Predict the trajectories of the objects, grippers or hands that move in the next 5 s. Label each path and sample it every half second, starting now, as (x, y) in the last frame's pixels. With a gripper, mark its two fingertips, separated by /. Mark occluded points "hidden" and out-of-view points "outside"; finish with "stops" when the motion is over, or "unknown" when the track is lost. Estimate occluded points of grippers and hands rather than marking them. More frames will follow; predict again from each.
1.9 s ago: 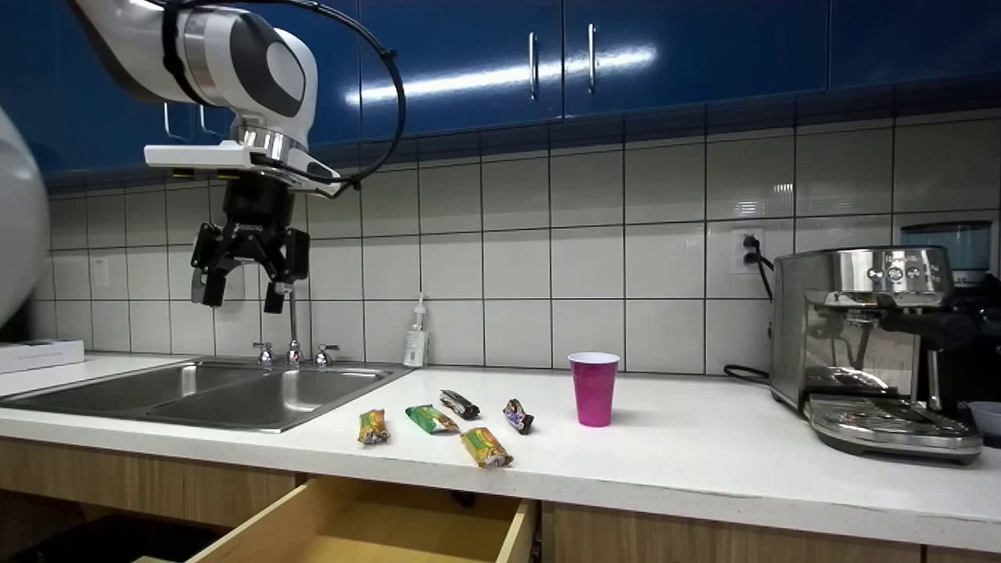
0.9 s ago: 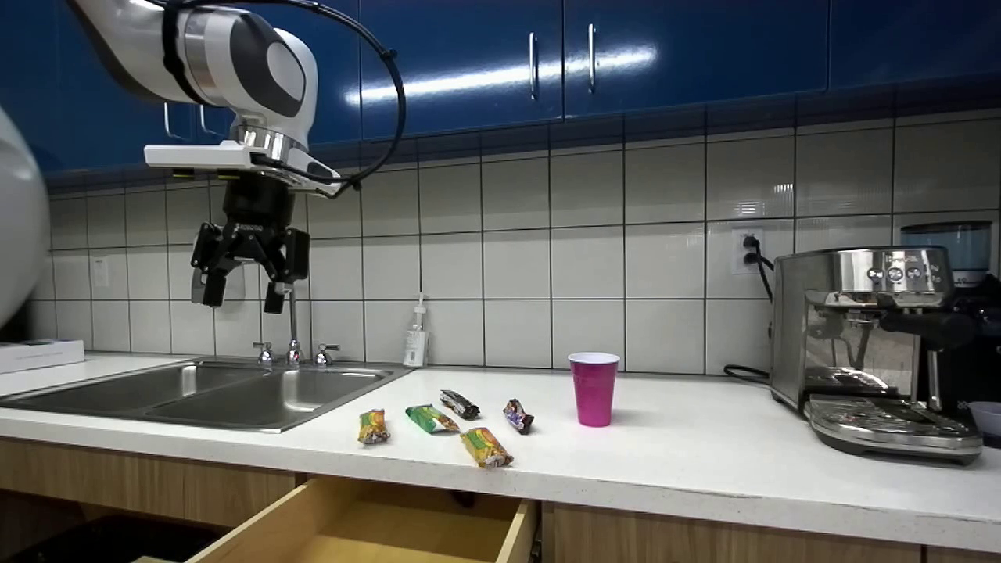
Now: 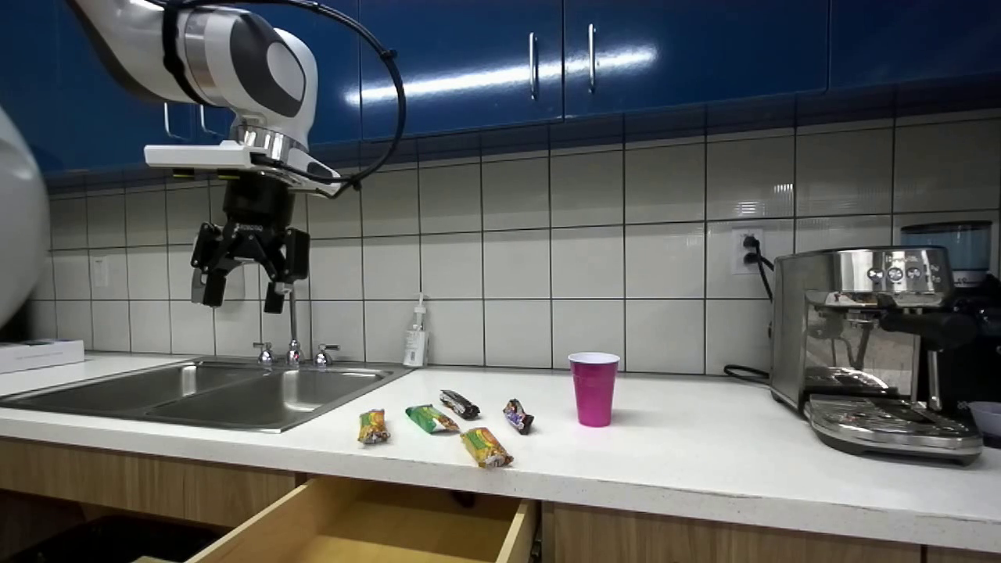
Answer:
gripper: (275, 313)/(215, 306) (275, 313)/(215, 306) (279, 314)/(221, 307) (287, 315)/(230, 308) (297, 317)/(240, 312) (309, 323)/(253, 318) (335, 330)/(281, 327) (359, 337)/(307, 335) (382, 347)/(331, 347) (387, 358)/(336, 359) (390, 370)/(339, 372)

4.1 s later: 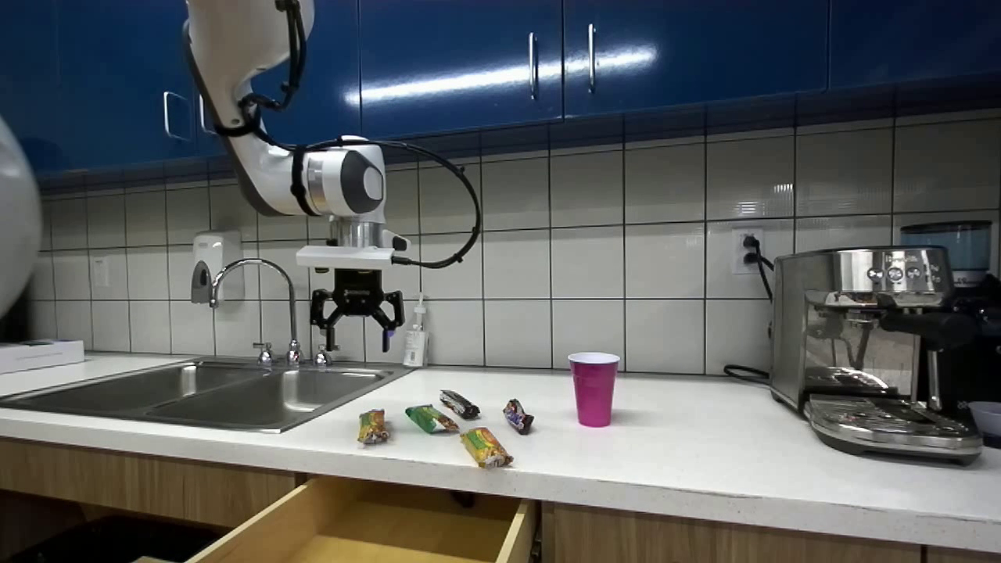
gripper: (385, 350)/(333, 350) (387, 361)/(336, 362) (391, 373)/(341, 375) (394, 382)/(345, 384) (396, 389)/(348, 392) (395, 394)/(347, 397) (394, 401)/(346, 404) (396, 409)/(348, 413) (399, 413)/(350, 418) (397, 418)/(349, 423) (395, 421)/(350, 426)

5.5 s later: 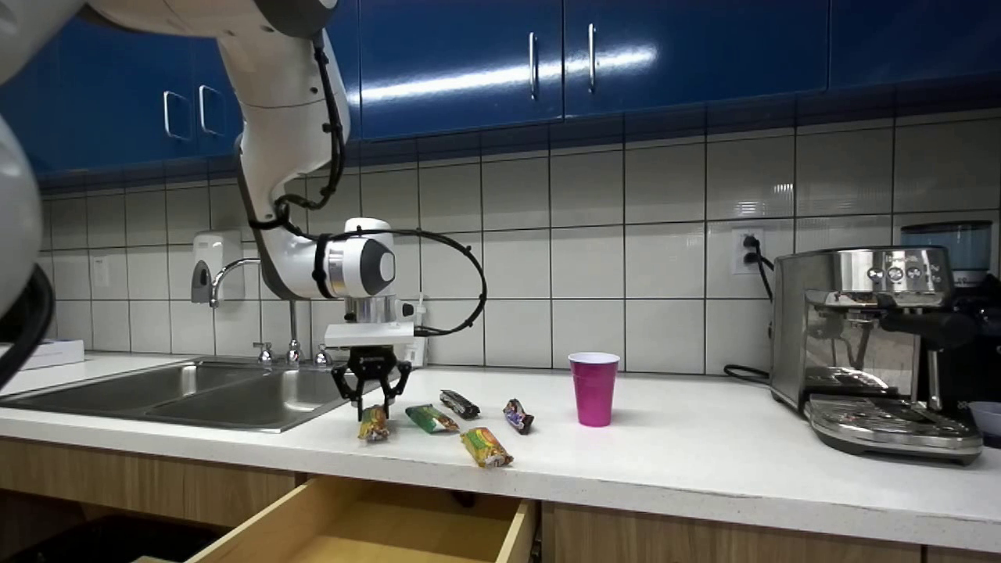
yellow-orange snack packet: (374, 424) (374, 395) (362, 391) (353, 417) (341, 444) (322, 451) (330, 464) (340, 478) (352, 496) (364, 516) (375, 535)
gripper: (385, 417)/(363, 419) (387, 389)/(364, 391) (378, 384)/(355, 386) (374, 410)/(348, 414) (368, 436)/(340, 441) (350, 442)/(320, 447) (345, 446)/(312, 453) (353, 468)/(319, 477) (356, 499)/(323, 509) (365, 516)/(335, 528) (376, 522)/(346, 535)

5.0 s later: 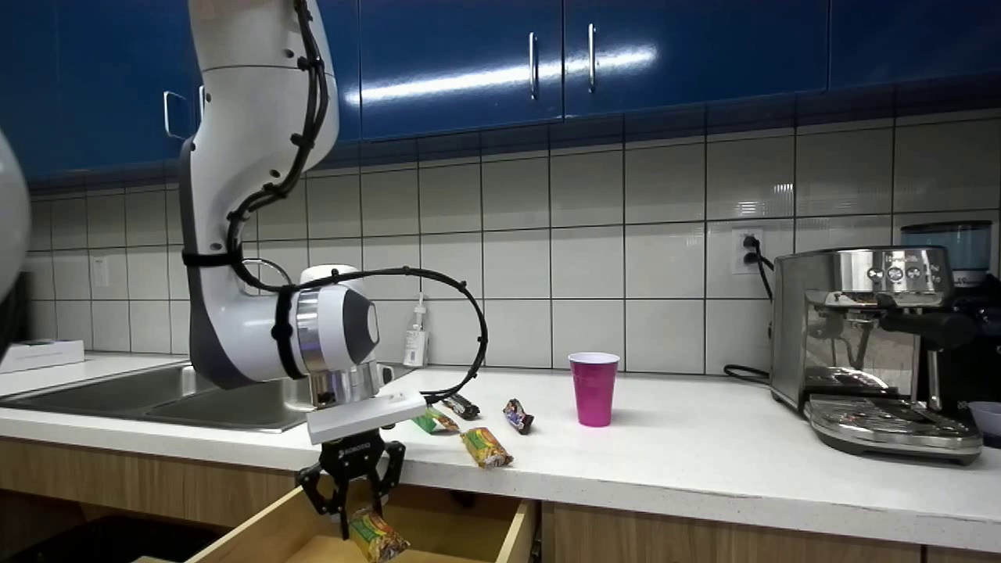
yellow-orange snack packet: (375, 535) (364, 558) stops
gripper: (376, 522)/(346, 535) (387, 511)/(325, 538) (395, 464)/(331, 483) (413, 417)/(351, 431) (440, 400)/(380, 412) (468, 407)/(409, 417) (495, 426)/(437, 434) (506, 431)/(450, 438) (503, 435)/(447, 442) (506, 435)/(450, 442) (509, 440)/(453, 446)

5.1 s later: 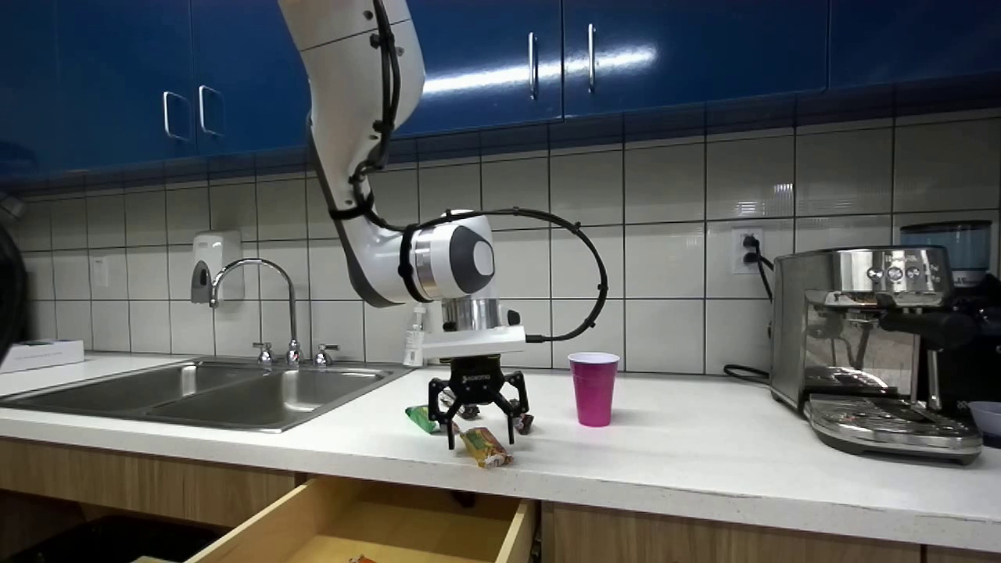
yellow-orange snack packet: (485, 447) (480, 446) (473, 436) (464, 422) (447, 428) (424, 451) (400, 474) hidden hidden hidden hidden
gripper: (510, 442)/(454, 449) (494, 451)/(467, 454) (492, 441)/(467, 444) (482, 424)/(456, 428) (461, 422)/(435, 428) (437, 442)/(412, 450) (411, 474)/(387, 482) (391, 500)/(366, 510) (385, 514)/(360, 525) (392, 508)/(350, 528) (396, 480)/(341, 502)

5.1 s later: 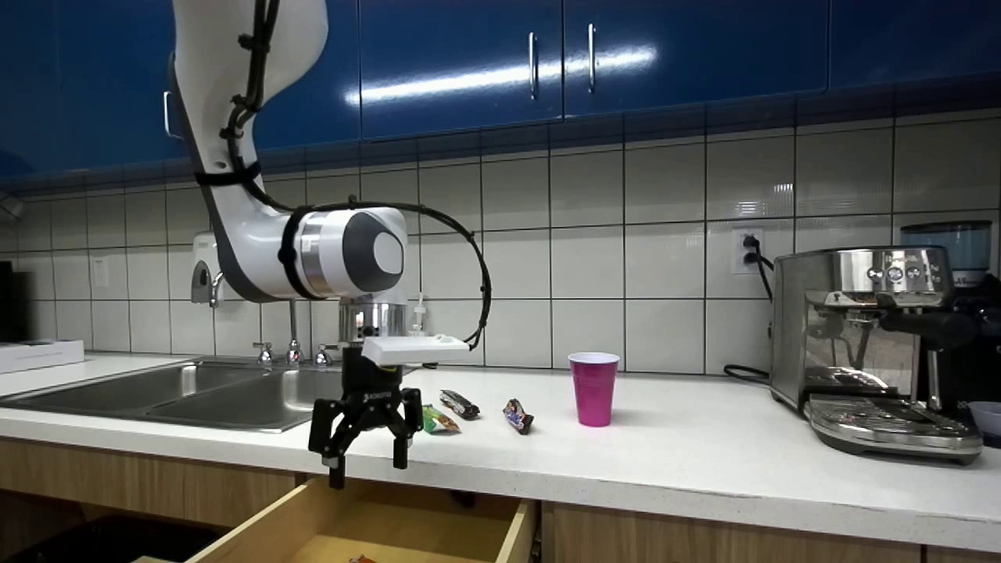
gripper: (397, 468)/(342, 488) (403, 423)/(349, 437) (413, 396)/(362, 408) (422, 388)/(376, 398) (428, 395)/(385, 404) (434, 405)/(391, 413) (438, 407)/(396, 415) (438, 413)/(404, 419) (434, 417)/(415, 421) (435, 410)/(416, 413) (430, 406)/(410, 409)

